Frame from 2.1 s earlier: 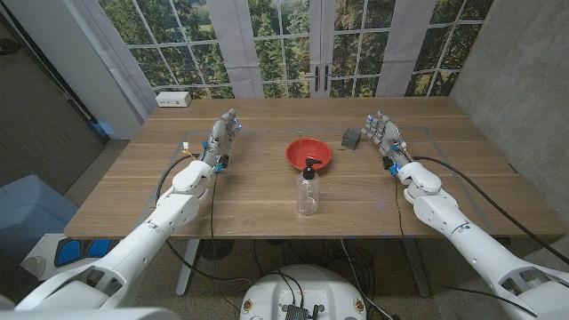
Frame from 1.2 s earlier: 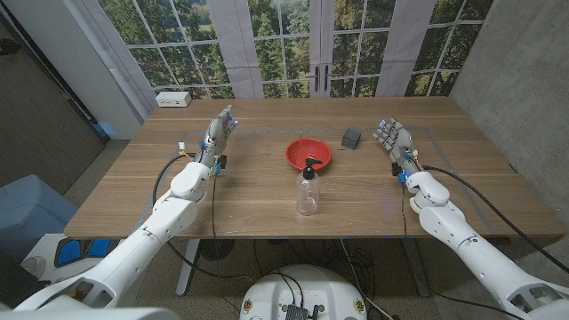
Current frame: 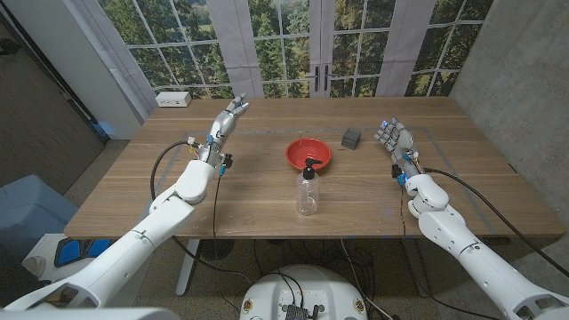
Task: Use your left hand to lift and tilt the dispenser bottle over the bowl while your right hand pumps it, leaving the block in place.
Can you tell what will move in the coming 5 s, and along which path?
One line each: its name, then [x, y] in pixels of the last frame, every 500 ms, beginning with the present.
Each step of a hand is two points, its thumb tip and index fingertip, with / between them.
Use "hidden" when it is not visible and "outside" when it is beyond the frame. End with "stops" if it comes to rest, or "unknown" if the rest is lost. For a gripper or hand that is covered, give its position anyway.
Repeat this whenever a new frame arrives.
left robot hand: [248, 104]/[244, 94] [256, 107]/[252, 94] [264, 113]/[260, 97] [270, 120]/[267, 102] [275, 127]/[271, 108] [278, 134]/[276, 113] [281, 140]/[280, 119] [285, 148]/[284, 126] [288, 154]/[288, 132] [294, 163]/[295, 140] [298, 172]/[300, 146]
right robot hand: [393, 117]/[383, 123] [393, 117]/[383, 123] [394, 119]/[384, 123] [395, 120]/[385, 124] [396, 121]/[385, 124] [397, 122]/[386, 125] [398, 123]/[387, 127] [400, 126]/[388, 129] [402, 128]/[390, 130] stops

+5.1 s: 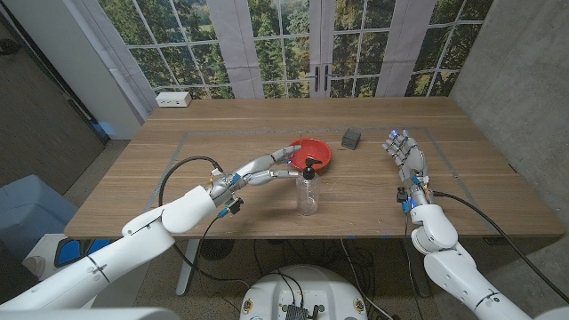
left robot hand: [299, 174]/[300, 147] [302, 181]/[304, 153] [306, 187]/[308, 160] [311, 193]/[312, 166] [316, 197]/[317, 172] [317, 199]/[320, 180] [316, 198]/[316, 186] [316, 196]/[314, 186] [315, 195]/[313, 186] [312, 195]/[310, 186] [308, 194]/[306, 185]
right robot hand: [405, 131]/[392, 132] [407, 132]/[394, 134] [409, 133]/[396, 135] [411, 135]/[398, 137] [414, 136]/[401, 138] [415, 137]/[402, 139] [415, 137]/[402, 139] [415, 136]/[401, 138] [414, 136]/[401, 137] stops

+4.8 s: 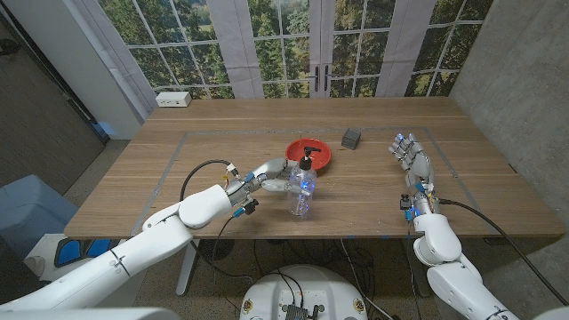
clear pump dispenser bottle: [302, 183] [298, 183] [292, 180] [285, 176] [279, 172] [272, 167] [268, 159] [265, 152] [264, 146] [265, 140] [266, 135]
left robot hand: [310, 194]/[308, 185] [305, 194]/[303, 185] [299, 191]/[298, 182] [293, 185]/[291, 176] [287, 180]/[285, 171] [281, 174]/[278, 165] [277, 167]/[274, 159] [275, 159]/[272, 151] [274, 151]/[271, 145] [274, 145]/[271, 139] [274, 139]/[271, 132]
right robot hand: [411, 134]/[398, 136] [410, 132]/[397, 133] [408, 131]/[395, 132] [407, 130]/[394, 132] [406, 129]/[393, 131] [405, 128]/[392, 131] [404, 128]/[392, 130] [403, 128]/[391, 129] stops

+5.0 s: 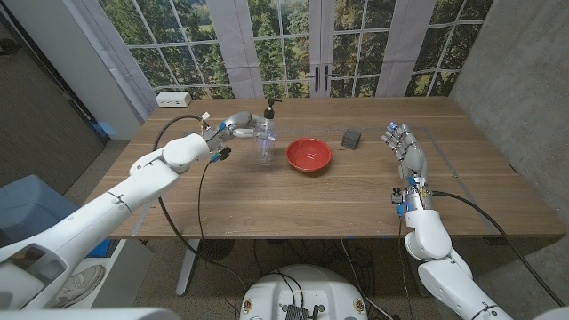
right robot hand: [404, 124]/[391, 124] [404, 123]/[392, 124] [405, 123]/[393, 123] [406, 124]/[394, 123] [408, 125]/[396, 124] [409, 124]/[396, 124] [406, 120]/[395, 119] [404, 115]/[393, 115] [398, 108]/[389, 108] [389, 99]/[381, 100] [378, 91]/[371, 93]

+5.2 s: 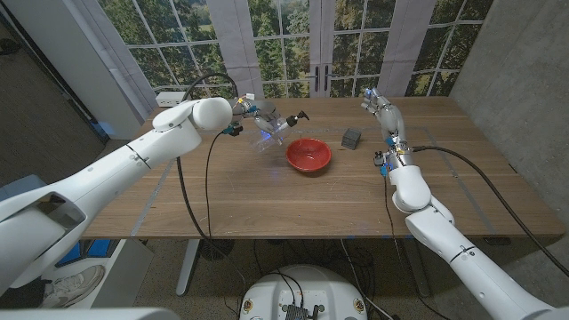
right robot hand: [373, 89]/[367, 91] [364, 84]/[358, 86] [354, 82]/[349, 84] [346, 84]/[340, 85] [337, 86]/[331, 85] [328, 87]/[323, 85] [317, 88]/[314, 85] [305, 89]/[306, 85] [296, 90]/[298, 85] [287, 92]/[291, 87] [280, 94]/[285, 89]

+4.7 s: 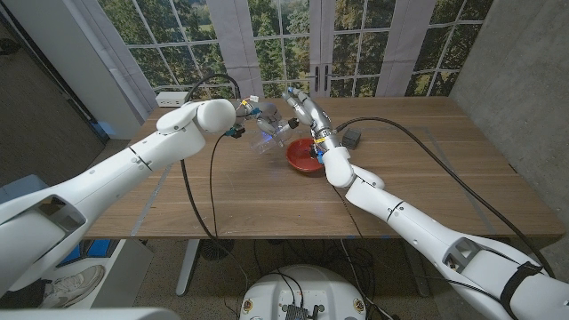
right robot hand: [284, 93]/[288, 88] [277, 95]/[284, 90] [271, 98]/[277, 92] [269, 99]/[276, 92] [286, 89]/[291, 85] [299, 86]/[300, 81] [309, 84]/[308, 79] [308, 85]/[307, 80] [293, 90]/[293, 84] [282, 93]/[284, 87] [276, 94]/[279, 88]

